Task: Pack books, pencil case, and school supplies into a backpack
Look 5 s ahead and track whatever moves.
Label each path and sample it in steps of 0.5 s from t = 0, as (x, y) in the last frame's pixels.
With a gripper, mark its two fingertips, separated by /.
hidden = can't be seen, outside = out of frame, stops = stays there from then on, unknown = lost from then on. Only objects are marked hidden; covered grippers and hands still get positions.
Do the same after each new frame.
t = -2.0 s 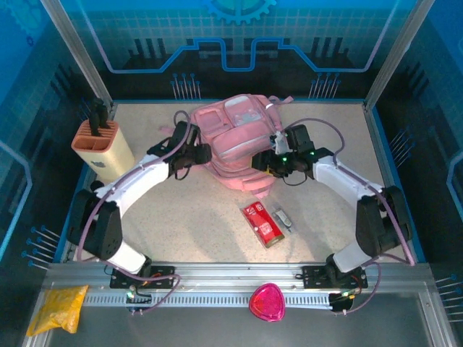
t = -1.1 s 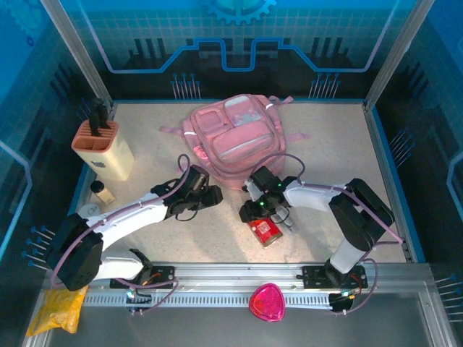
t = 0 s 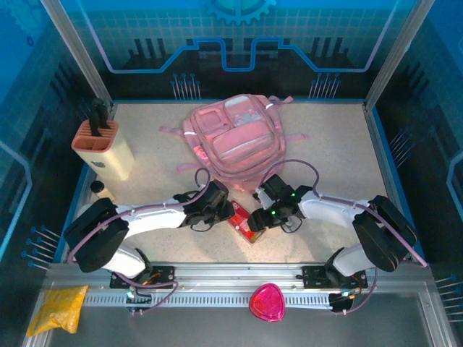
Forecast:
red stationery packet: (244, 220) (244, 222) (243, 224) (243, 225) (243, 222) (251, 206) (275, 185) (289, 171) (287, 169) (279, 165) (262, 157)
robot's left gripper: (226, 211)/(231, 209) (229, 213)/(230, 212) (229, 212)/(230, 212) (231, 211)/(231, 211) (229, 211)/(234, 209) (223, 178)/(235, 179) (241, 158)/(254, 168) (246, 145)/(258, 157) (243, 144)/(254, 155) (247, 144)/(247, 144) (238, 129)/(239, 130)
robot's right gripper: (251, 226)/(264, 223) (252, 226)/(268, 223) (252, 228)/(264, 226) (251, 232)/(258, 231) (252, 230)/(253, 230) (260, 211)/(260, 211) (290, 187)/(290, 187) (296, 181)/(296, 181) (294, 178)/(294, 178) (293, 175)/(293, 175) (269, 163)/(269, 163)

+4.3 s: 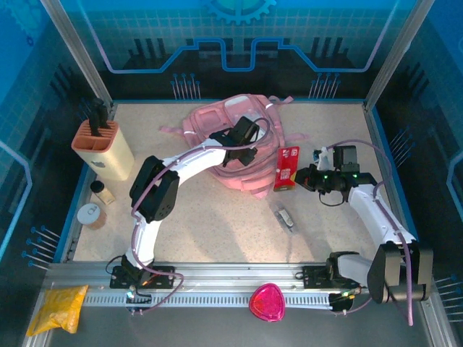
pink backpack: (234, 142) (234, 147) (233, 152) (233, 156) (233, 155) (234, 155) (233, 154) (230, 147) (227, 140) stops
red stationery packet: (287, 168) (269, 160) (251, 153) (234, 146) hidden hidden hidden hidden hidden hidden hidden
robot's left gripper: (246, 146)/(249, 149) (240, 128)/(241, 128) (236, 132)/(236, 132) (224, 127)/(225, 128) (229, 146)/(241, 147) (190, 159)/(199, 153) (190, 158)/(198, 151) (191, 155)/(195, 151) (205, 168)/(210, 163) (203, 171)/(207, 166) (201, 172)/(206, 167)
robot's right gripper: (294, 178)/(294, 178) (286, 172)/(286, 172) (254, 156)/(254, 156) (245, 156)/(253, 161) (270, 159)/(279, 165) (254, 183)/(265, 188) (252, 184)/(263, 190) (249, 169)/(261, 174) (257, 143)/(274, 147) (226, 175)/(240, 173) (219, 177)/(231, 174)

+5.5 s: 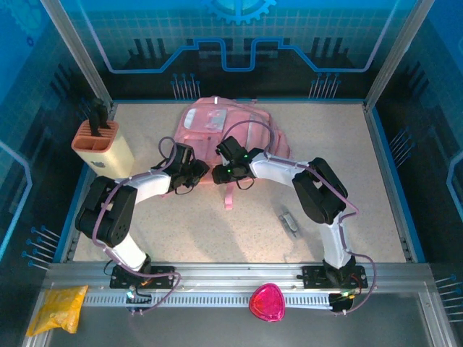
pink backpack: (227, 140) (227, 140) (226, 140) (226, 139) (225, 139) (223, 140) (221, 141) (221, 141) (221, 143) (223, 149) (224, 152)
robot's left gripper: (201, 172)/(206, 167) (201, 173)/(206, 168) (201, 173)/(206, 168) (193, 167)/(198, 162) (185, 156)/(191, 150) (209, 168)/(216, 160) (224, 174)/(228, 167) (231, 169)/(232, 167) (221, 164)/(222, 164) (195, 158)/(195, 157) (189, 169)/(196, 161)
robot's right gripper: (216, 176)/(226, 175) (213, 174)/(218, 173) (218, 173)/(218, 173) (237, 174)/(237, 174) (247, 172)/(247, 172) (240, 178)/(240, 178) (240, 178)/(240, 178) (242, 178)/(242, 178) (254, 169)/(254, 169) (230, 177)/(230, 177) (223, 183)/(223, 183)

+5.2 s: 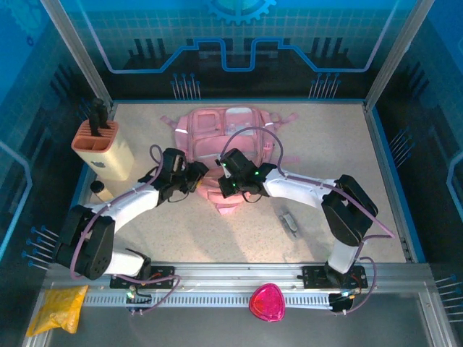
pink backpack: (224, 153) (224, 153) (224, 153) (222, 153) (221, 154) (221, 154) (221, 154) (219, 154) (216, 153) stops
robot's left gripper: (200, 177)/(206, 169) (210, 178)/(213, 171) (212, 176)/(212, 175) (188, 166)/(188, 166) (180, 164)/(185, 157) (204, 182)/(209, 171) (213, 182)/(215, 177) (206, 176)/(206, 176) (194, 175)/(194, 174) (191, 173)/(191, 173) (189, 172)/(192, 169)
robot's right gripper: (223, 183)/(223, 183) (223, 183)/(223, 183) (226, 185)/(226, 185) (240, 180)/(240, 180) (233, 184)/(233, 184) (233, 188)/(233, 188) (233, 188)/(233, 188) (236, 184)/(236, 184) (243, 173)/(243, 173) (249, 169)/(249, 169) (243, 171)/(249, 169)

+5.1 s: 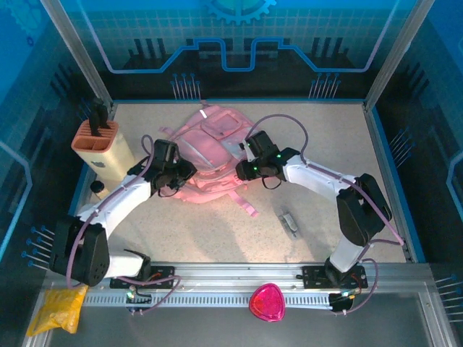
robot's left gripper: (189, 172)/(193, 169) (193, 171)/(201, 166) (196, 174)/(207, 169) (202, 177)/(219, 172) (204, 177)/(226, 168) (197, 178)/(220, 166) (195, 174)/(219, 162) (196, 171)/(220, 161) (193, 170)/(212, 161) (198, 174)/(218, 166) (198, 173)/(219, 163)
robot's right gripper: (240, 170)/(248, 169) (227, 159)/(239, 159) (223, 160)/(232, 161) (226, 160)/(226, 160) (224, 156)/(224, 156) (223, 155)/(223, 155) stops

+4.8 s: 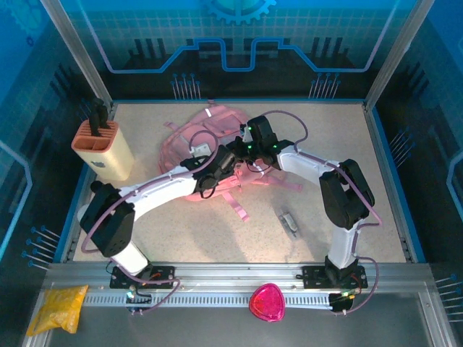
pink backpack: (212, 152) (212, 152) (212, 152) (213, 152) (218, 151) (221, 153) (223, 154) stops
robot's left gripper: (201, 172)/(222, 163) (201, 170)/(214, 163) (202, 169)/(208, 166) (204, 168)/(206, 168) (202, 169)/(202, 169) (212, 169)/(212, 169) (230, 176)/(230, 176) (236, 175)/(236, 175) (220, 171)/(220, 171) (236, 174)/(236, 174) (241, 178)/(241, 178)
robot's right gripper: (223, 152)/(223, 152) (223, 152)/(223, 152) (222, 152)/(222, 152) (225, 151)/(225, 151) (235, 149)/(235, 149) (236, 141)/(239, 143) (246, 150)/(252, 157) (242, 163)/(243, 165) (251, 156)/(251, 156) (253, 142)/(257, 145) (250, 161)/(257, 166)

